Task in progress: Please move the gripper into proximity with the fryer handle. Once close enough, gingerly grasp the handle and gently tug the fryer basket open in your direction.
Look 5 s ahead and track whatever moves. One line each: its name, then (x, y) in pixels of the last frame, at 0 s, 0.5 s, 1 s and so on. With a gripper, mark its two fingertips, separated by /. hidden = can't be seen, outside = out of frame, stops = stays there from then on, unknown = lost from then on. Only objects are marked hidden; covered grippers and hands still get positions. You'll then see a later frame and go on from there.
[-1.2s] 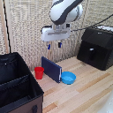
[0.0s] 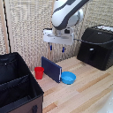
gripper: (63, 51)/(53, 49) (65, 52)/(57, 50) (71, 55)/(64, 53) (80, 54)/(73, 52) (87, 52)/(79, 50) (93, 52)/(85, 50) (96, 52)/(88, 50) (94, 53)/(87, 50) (94, 53)/(90, 52) (94, 53)/(90, 52) (92, 54)/(89, 53)

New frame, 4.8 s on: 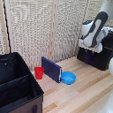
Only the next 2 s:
black air fryer basket: (97, 53) (96, 53) (93, 55) (90, 56) (86, 60)
gripper: (93, 54)/(90, 52) (90, 55)/(86, 54) (87, 56)/(83, 55) (83, 58)/(79, 57) (77, 62)/(74, 61)

